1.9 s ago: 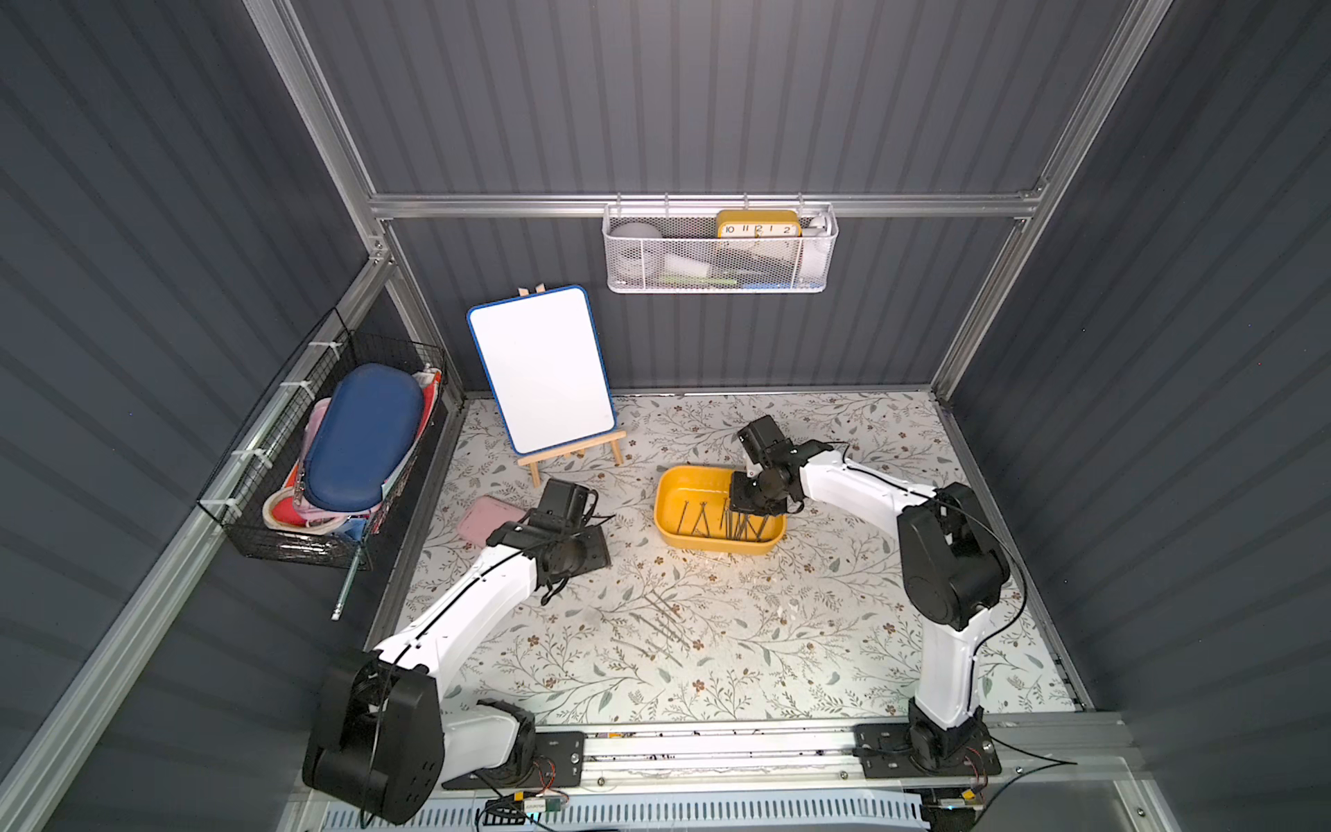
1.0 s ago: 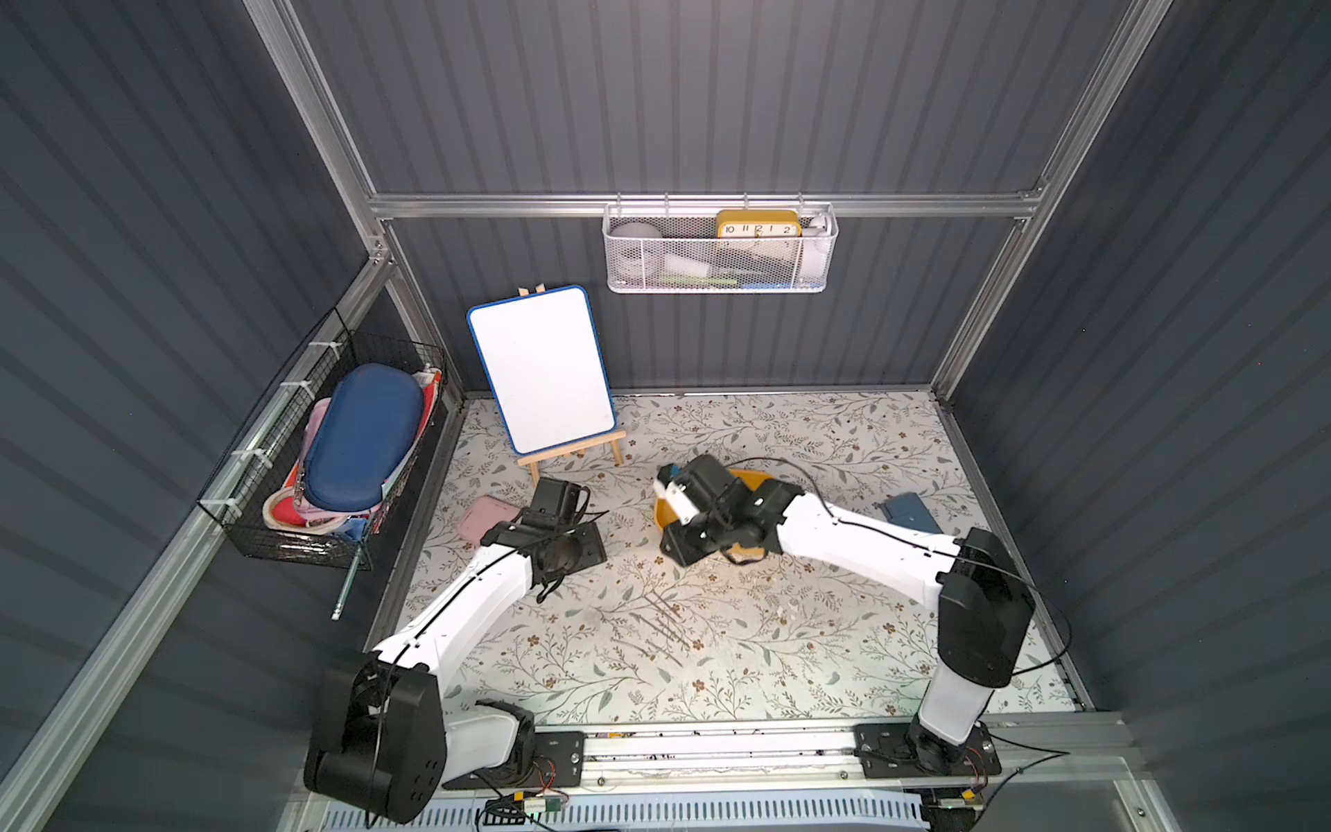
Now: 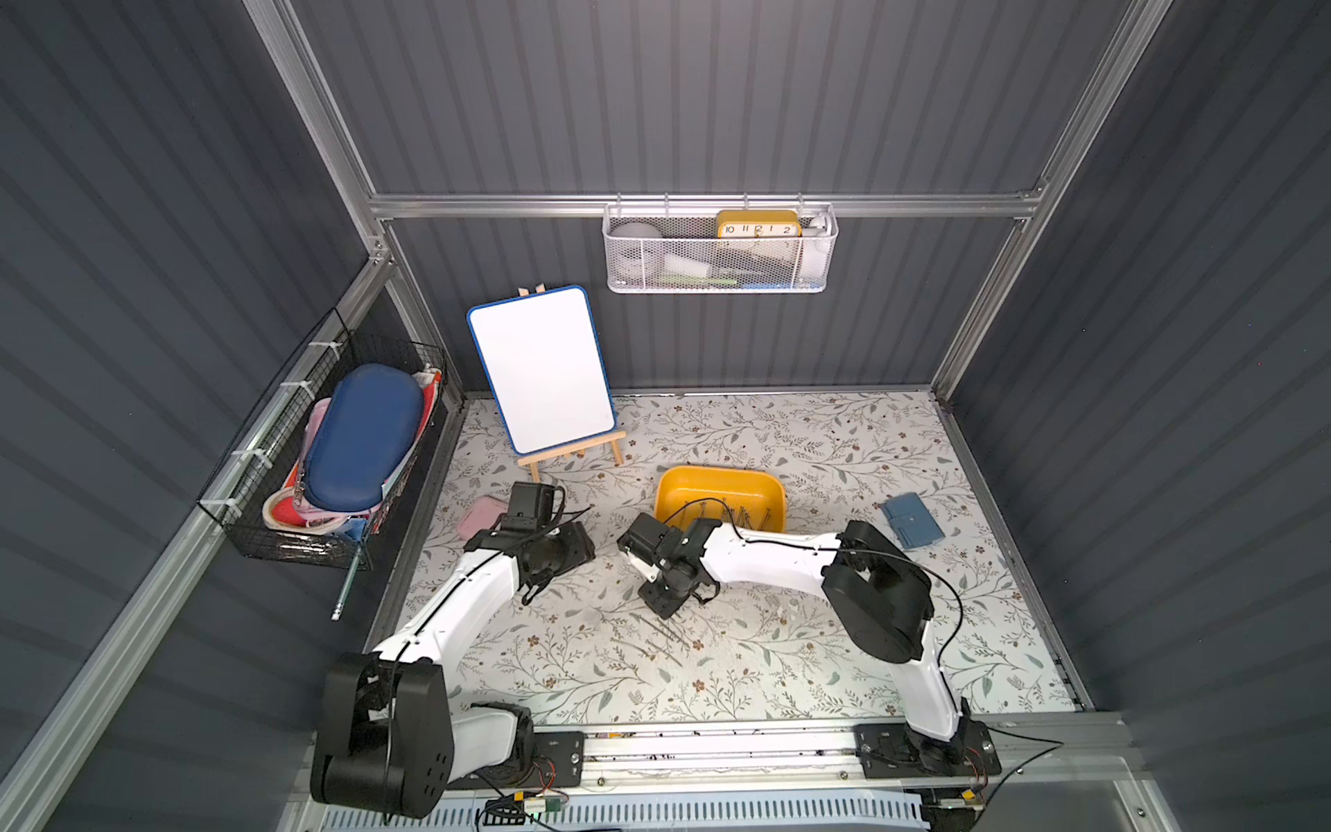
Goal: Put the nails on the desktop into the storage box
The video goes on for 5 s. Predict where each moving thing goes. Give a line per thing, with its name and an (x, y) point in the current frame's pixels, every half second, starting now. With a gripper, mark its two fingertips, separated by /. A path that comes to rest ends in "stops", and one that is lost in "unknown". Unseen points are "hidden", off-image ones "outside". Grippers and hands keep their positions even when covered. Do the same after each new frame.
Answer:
steel nail: hidden hidden hidden (665, 605) (665, 605) hidden hidden (739, 504) (740, 522) hidden (740, 524)
right gripper: (657, 601)/(672, 612) (659, 603)/(667, 609) (660, 595)/(667, 599) (659, 590)/(668, 597) (655, 596)/(669, 606) (656, 599)/(665, 607) (674, 582)/(678, 584) (739, 501)/(741, 494) (725, 536)/(730, 529) (657, 601)/(674, 612) (647, 618)/(664, 629)

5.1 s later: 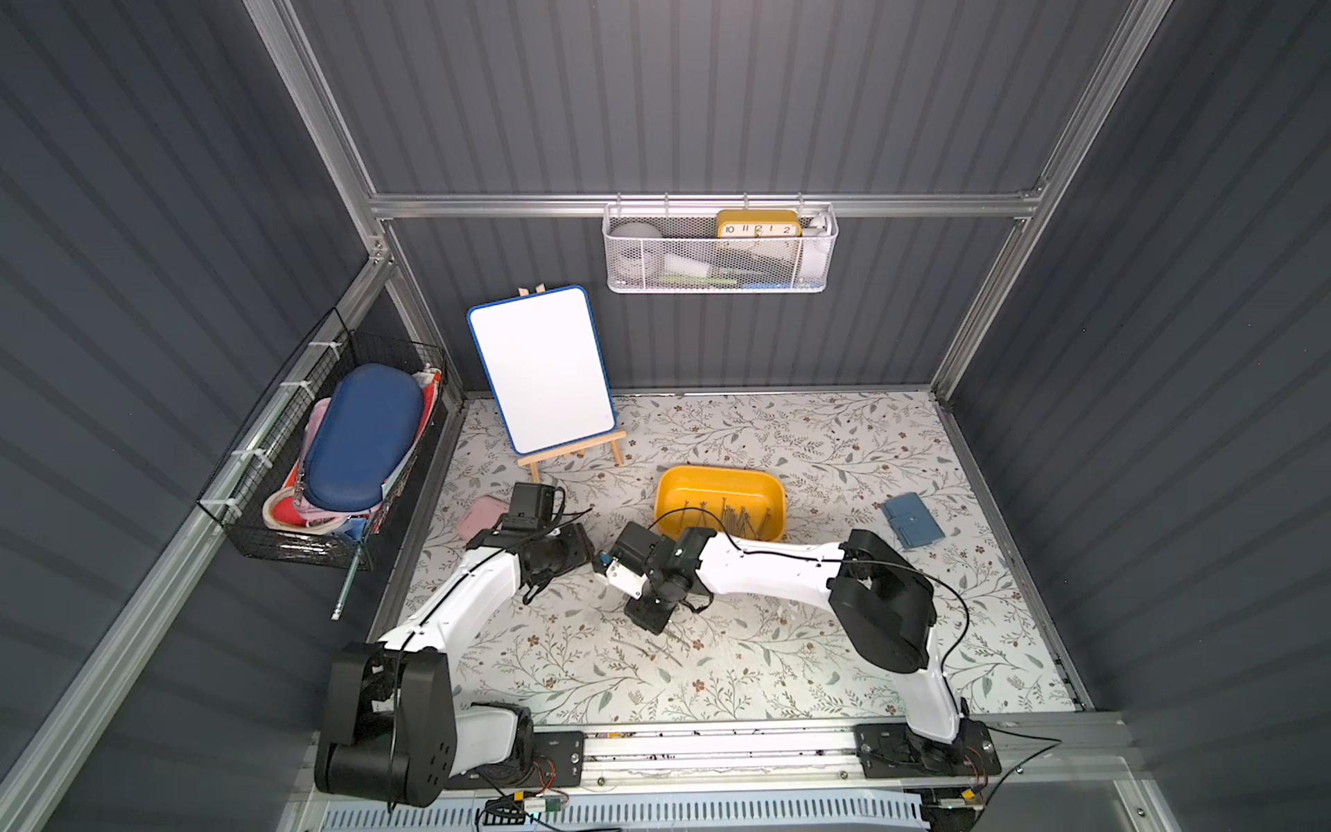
right gripper: (643, 618)/(659, 628) (641, 621)/(651, 628) (638, 622)/(644, 627) (648, 602)/(652, 606) (691, 550)/(694, 549) (730, 512)/(732, 504) (711, 556)/(718, 551) (669, 629)/(686, 639) (659, 639)/(673, 647) (660, 625)/(665, 629) (685, 564)/(689, 566)

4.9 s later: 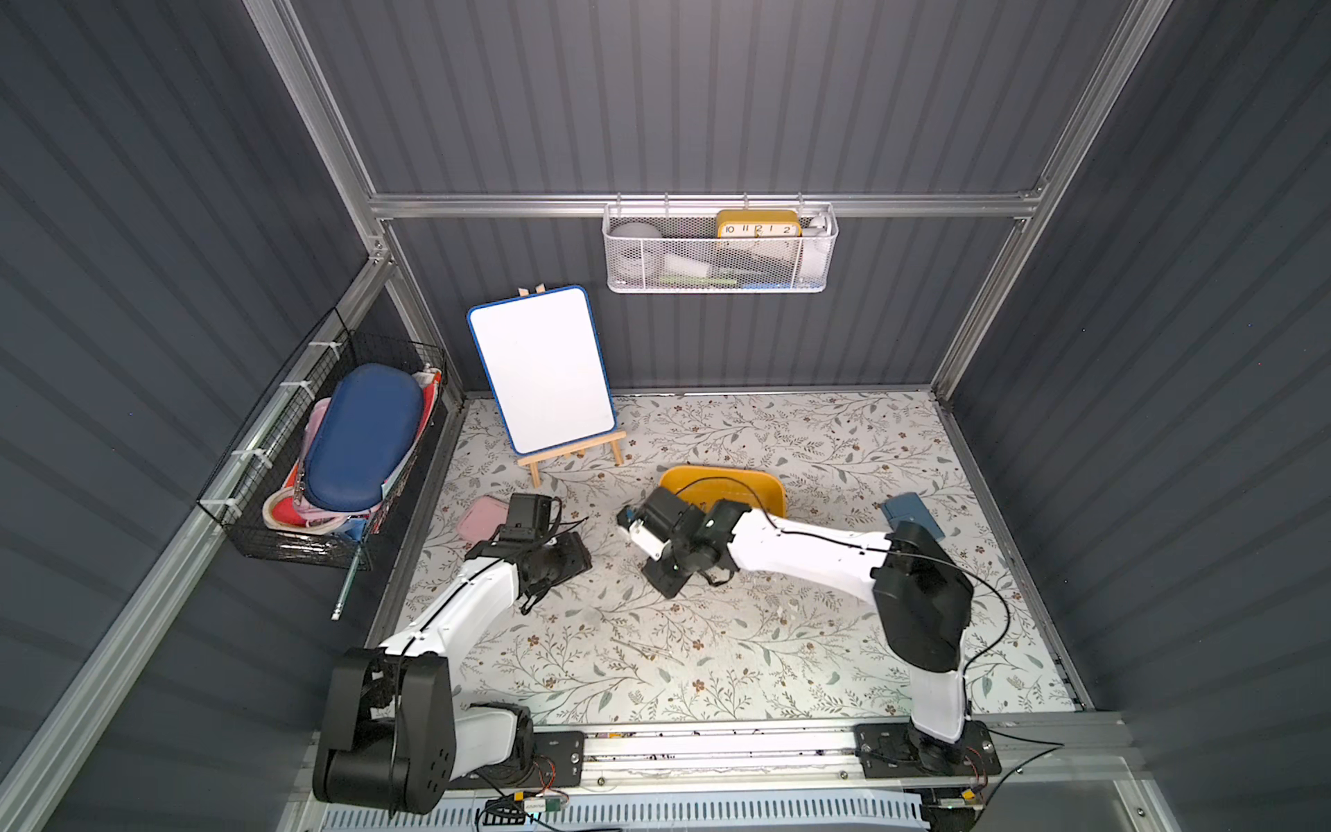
steel nail: (653, 643) (653, 643) (653, 643) (653, 643) hidden hidden hidden hidden hidden (734, 506) (730, 518)
right gripper: (663, 587)/(668, 591) (747, 503)/(749, 497) (729, 536)/(734, 527) (679, 603)/(692, 608) (651, 635)/(668, 645) (641, 641)/(656, 650) (645, 641)/(649, 645) (646, 628)/(650, 632) (694, 557)/(697, 556) (734, 502)/(736, 494) (726, 522)/(729, 511)

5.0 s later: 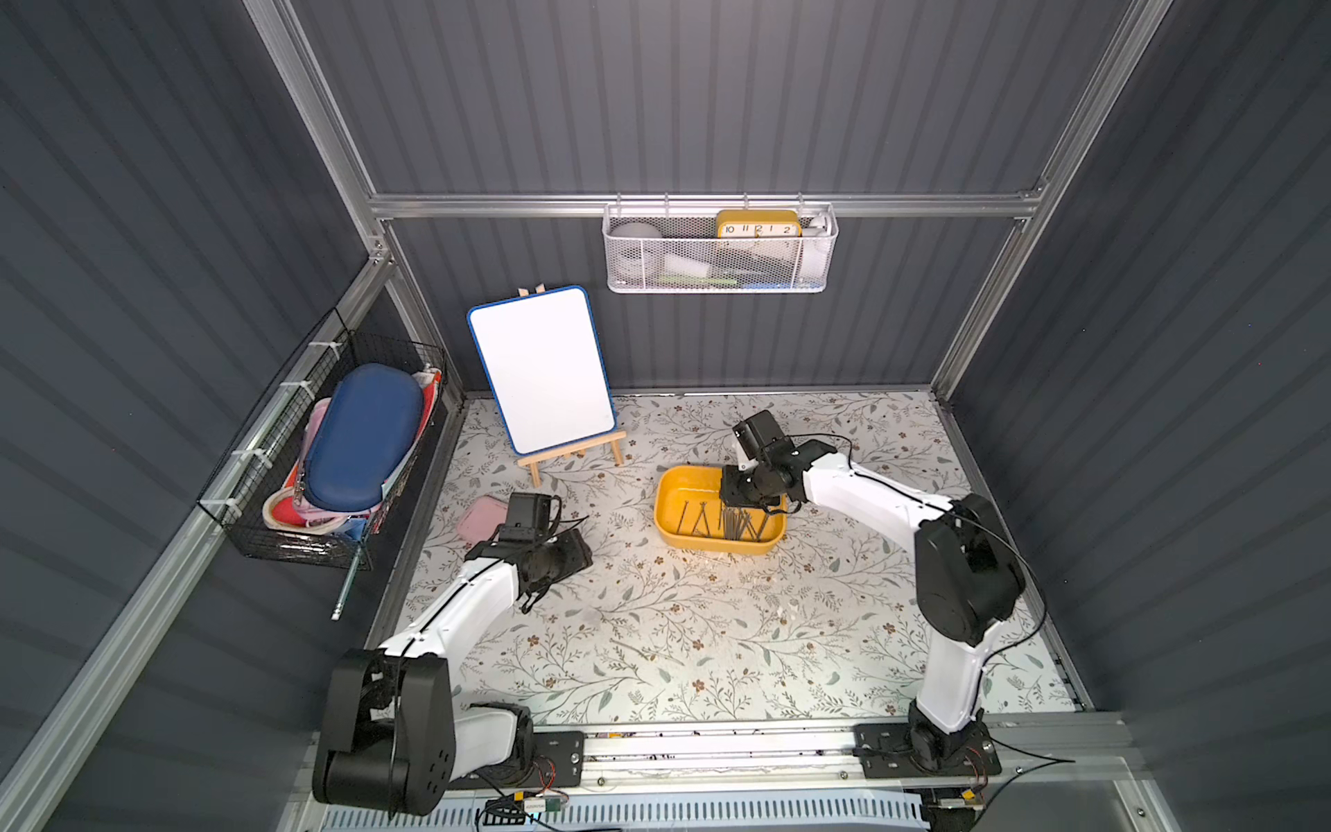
steel nail: (663, 653) (663, 653) hidden hidden hidden (740, 510) (738, 522) hidden (738, 522) stops
right gripper: (730, 514)/(732, 501) (674, 643)/(691, 653) (662, 651)/(676, 661) (656, 653)/(664, 658) (657, 632)/(661, 636) (722, 533)/(724, 529) (725, 520)/(730, 517) (677, 538)/(689, 551) (634, 644)/(651, 655) (620, 655)/(635, 665) (620, 653)/(627, 659)

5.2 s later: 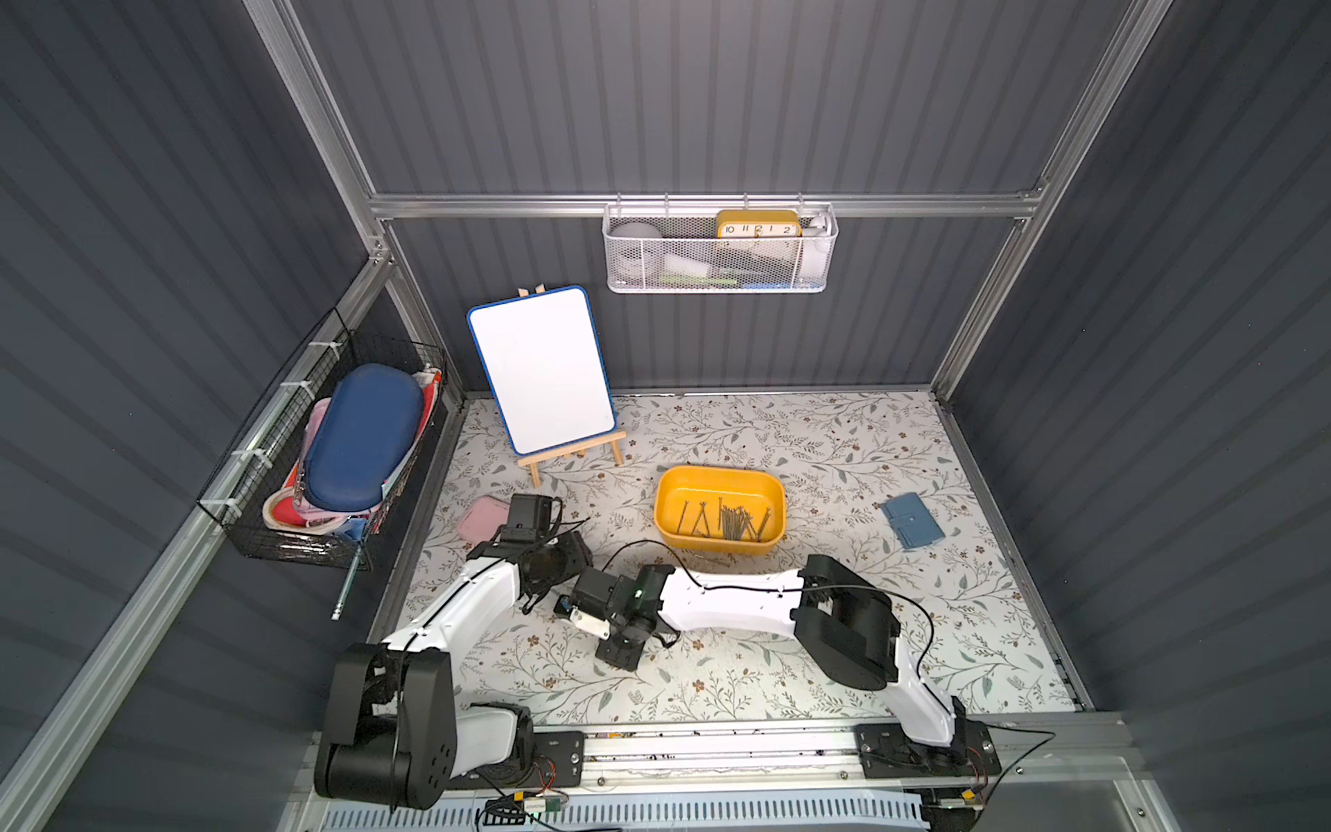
left gripper: (589, 566)/(578, 539) (589, 566)/(578, 539) (591, 568)/(580, 541) (607, 572)/(600, 545) (650, 599)/(652, 571) (684, 603)/(690, 577) (694, 577)/(700, 552) (698, 568)/(714, 546) (702, 575)/(720, 561) (704, 580)/(718, 568) (708, 577)/(714, 571)
right gripper: (620, 653)/(624, 657) (669, 561)/(673, 565) (712, 522)/(715, 521) (736, 520)/(739, 510) (751, 522)/(755, 503) (773, 555)/(778, 530) (770, 556)/(777, 530) (764, 536)/(770, 511) stops

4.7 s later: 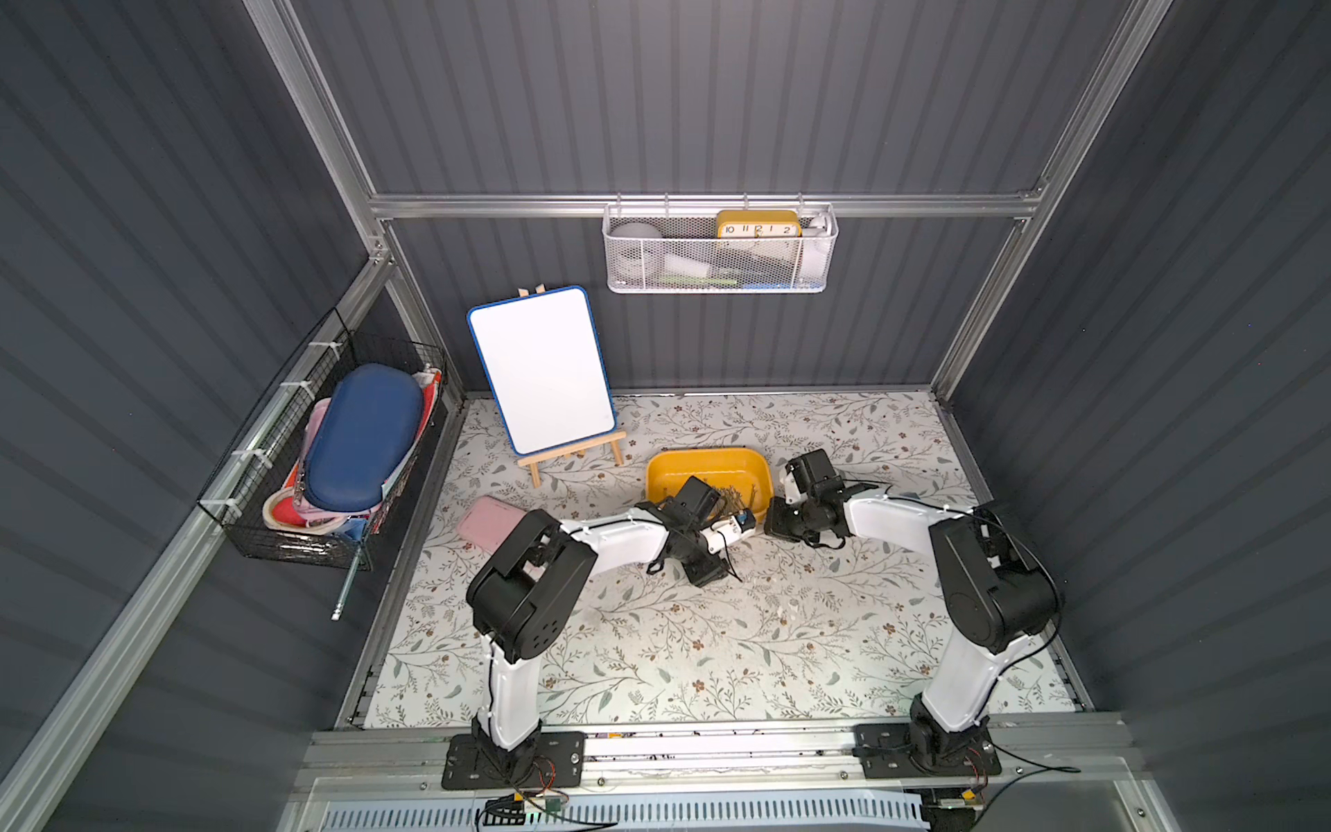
left gripper: (705, 580)/(718, 570) (712, 575)/(716, 571) (723, 565)/(728, 561) (723, 538)/(727, 533) (682, 502)/(683, 496) (668, 496)/(668, 488) (666, 498)/(666, 487) (667, 470)/(665, 452) (638, 463)/(623, 435) (602, 496)/(557, 485) (574, 520)/(505, 522)
right gripper: (767, 532)/(774, 508) (767, 532)/(774, 508) (769, 530)/(775, 505) (774, 525)/(780, 500) (784, 526)/(790, 501) (787, 529)/(793, 504) (788, 530)/(795, 505) (798, 522)/(803, 495) (839, 515)/(841, 483) (862, 521)/(871, 494) (880, 524)/(892, 499)

